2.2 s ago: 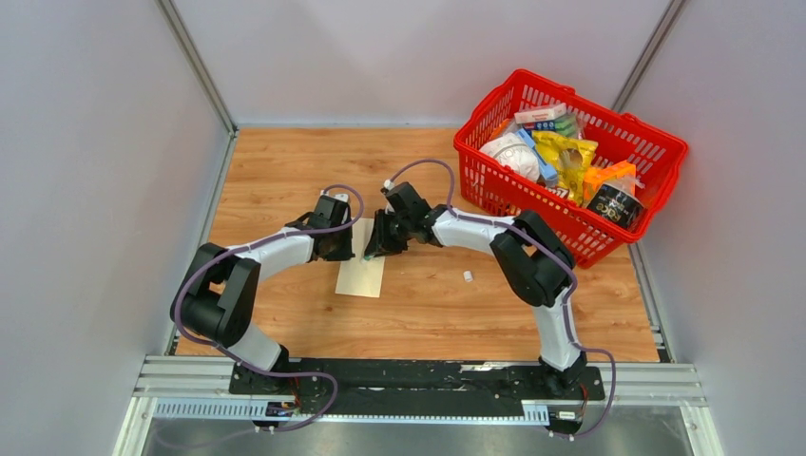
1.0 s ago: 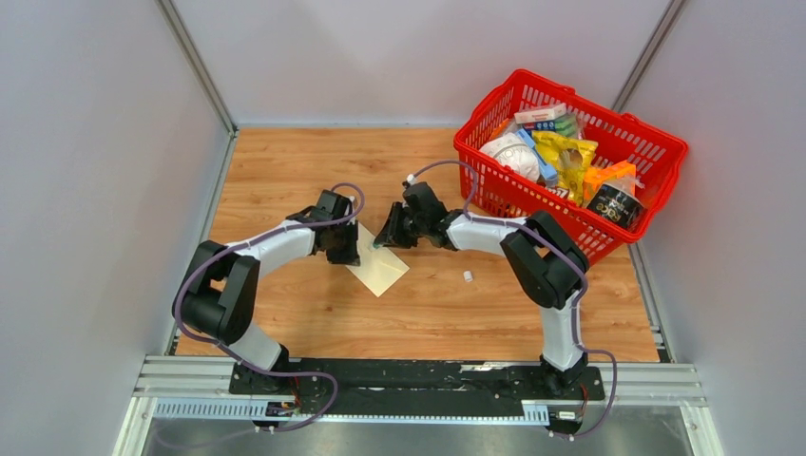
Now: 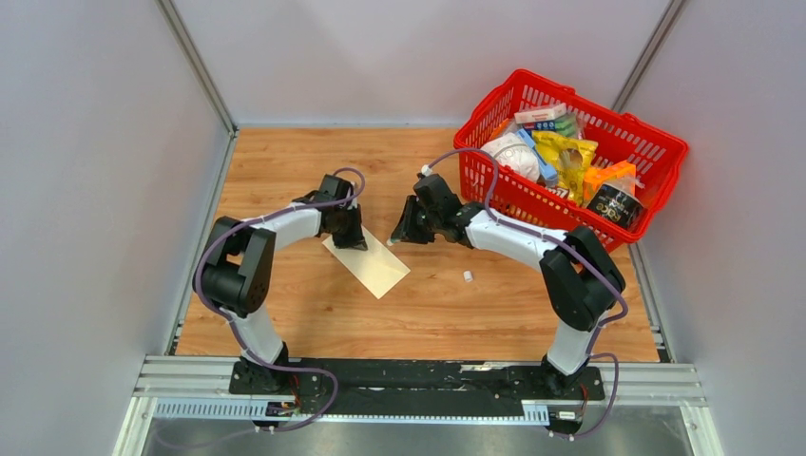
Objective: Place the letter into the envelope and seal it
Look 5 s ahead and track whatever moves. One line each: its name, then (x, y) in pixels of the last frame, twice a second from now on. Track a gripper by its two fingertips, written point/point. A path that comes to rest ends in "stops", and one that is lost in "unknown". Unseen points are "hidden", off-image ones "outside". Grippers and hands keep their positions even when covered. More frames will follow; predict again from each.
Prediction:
green and white glue stick: (397, 237) (397, 237) (399, 240) (402, 240) (409, 240) (423, 237) (432, 240) (456, 233) (509, 231) (530, 235) (536, 240)
robot's left gripper: (366, 247)/(366, 247) (365, 255)/(365, 255) (363, 254)/(363, 254) (363, 235)/(363, 235) (360, 240)/(360, 240) (385, 251)/(385, 251) (386, 262)/(386, 262) (391, 253)/(394, 253) (455, 261)/(468, 263) (455, 264)/(474, 266) (455, 271)/(473, 271)
robot's right gripper: (394, 236)/(399, 237) (393, 233)/(399, 234) (396, 238)/(402, 239) (398, 239)/(404, 240) (404, 240)/(410, 240) (422, 235)/(428, 236) (429, 240)/(436, 241) (444, 233)/(451, 234) (517, 223)/(524, 225) (535, 237)/(542, 239) (536, 240)/(543, 242)

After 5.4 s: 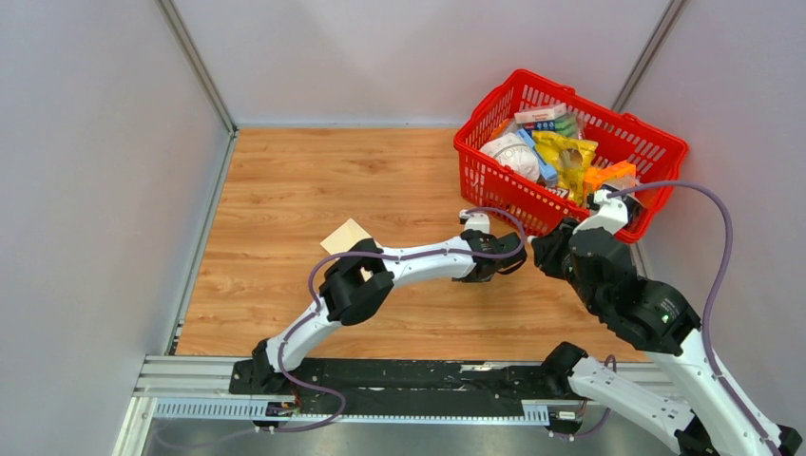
green and white glue stick: (540, 243) (539, 244) (532, 249) (530, 252) (530, 252) (529, 253) (528, 253) (520, 252) (490, 242) (457, 232) (444, 232)
small white cap: hidden hidden (460, 278) (454, 275) (452, 275) (450, 277) (450, 277) (442, 275) (426, 254) (425, 234) (420, 224)
robot's left gripper: (459, 273)/(473, 273) (461, 273)/(467, 273) (455, 271)/(461, 270) (447, 269)/(457, 269) (439, 272)/(454, 270) (437, 275)/(451, 269) (444, 278)/(457, 271) (452, 274)/(452, 274) (423, 250)/(423, 250) (424, 231)/(424, 231) (420, 214)/(420, 214)
robot's right gripper: (535, 241)/(543, 243) (534, 242)/(541, 244) (526, 246)/(534, 248) (525, 248)/(533, 250) (525, 249)/(533, 251) (524, 250)/(532, 251) (522, 251)/(530, 252) (521, 251)/(529, 253) (485, 240)/(491, 241) (452, 230)/(458, 229) (437, 233)/(443, 231)

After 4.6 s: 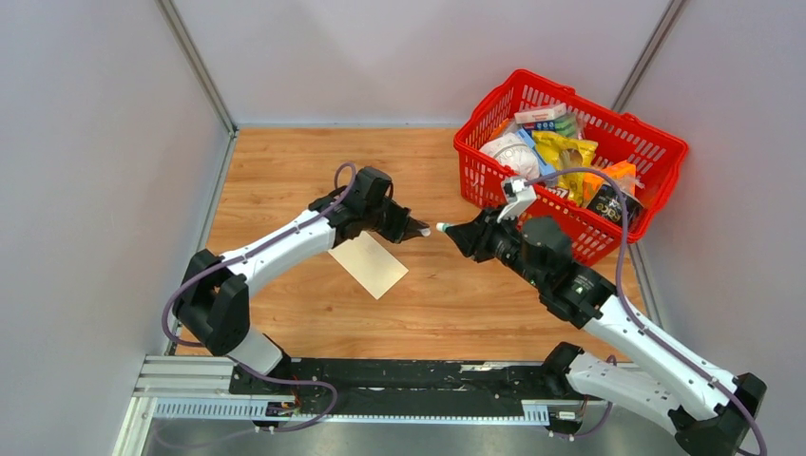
small white cap: (424, 232) (419, 222) (412, 235) (384, 271) (382, 272) (380, 268) (382, 270) stops
robot's left gripper: (425, 228)/(425, 228) (419, 216)/(419, 216) (412, 229)/(412, 229) (382, 272)/(382, 272) (376, 274)/(381, 268) (374, 271)/(380, 264) (372, 270)/(378, 263) (374, 273)/(381, 264) (376, 276)/(383, 265) stops
robot's right gripper: (448, 229)/(453, 228) (437, 232)/(443, 230) (451, 223)/(458, 222) (462, 233)/(469, 233) (460, 235)/(467, 234) stops

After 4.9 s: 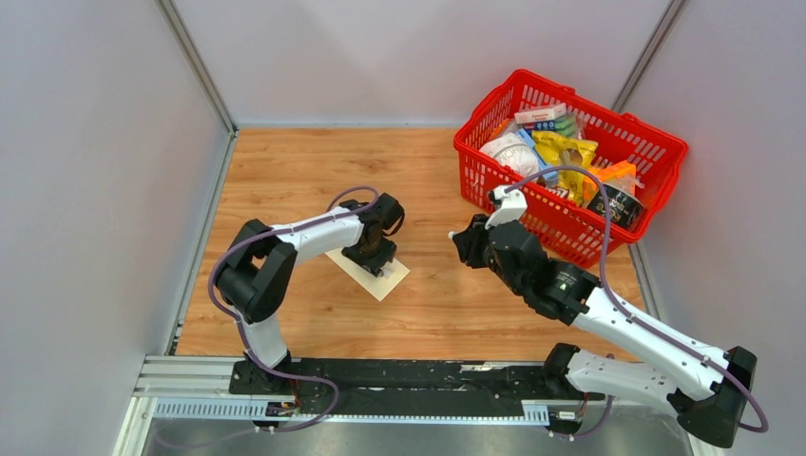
green and white glue stick: (460, 238) (460, 238) (457, 237) (447, 233) (435, 227) (426, 221) (422, 218) (420, 216) stops
small white cap: (388, 268) (388, 268) (389, 264) (395, 246) (400, 228) (403, 214) stops
robot's left gripper: (381, 273)/(389, 262) (380, 276)/(386, 267) (387, 269)/(388, 268) (394, 242)/(395, 240) (399, 226)/(400, 223) (400, 209)/(400, 207) stops
robot's right gripper: (456, 237)/(463, 237) (455, 238)/(462, 237) (455, 238)/(461, 237) (441, 232)/(448, 230) (427, 231)/(433, 228) (421, 221)/(427, 218) (418, 218)/(424, 216) (414, 217)/(421, 214) stops

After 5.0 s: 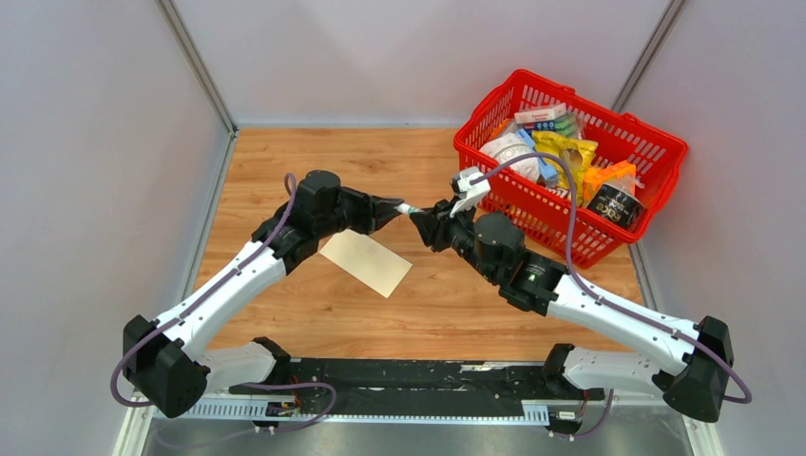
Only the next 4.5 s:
green and white glue stick: (417, 213) (418, 208) (424, 209) (429, 210) (433, 213) hidden hidden hidden hidden (437, 282)
small white cap: (403, 208) (407, 202) (413, 203) (420, 204) (426, 208) hidden hidden hidden hidden (438, 291)
robot's left gripper: (401, 205)/(401, 203) (406, 200)/(406, 198) (412, 193)/(412, 190) (420, 219)/(423, 195) (361, 244)/(375, 222) (345, 253)/(366, 239) (351, 255)/(373, 245) (354, 257)/(377, 248) (356, 258)/(379, 250) (346, 238)/(371, 232)
robot's right gripper: (412, 214)/(419, 211) (412, 208)/(419, 205) (415, 201)/(422, 198) (418, 202)/(425, 200) (430, 228)/(437, 227) (428, 248)/(434, 246) (430, 257)/(436, 256) (429, 257)/(443, 256) (433, 266)/(448, 265) (414, 235)/(445, 233)

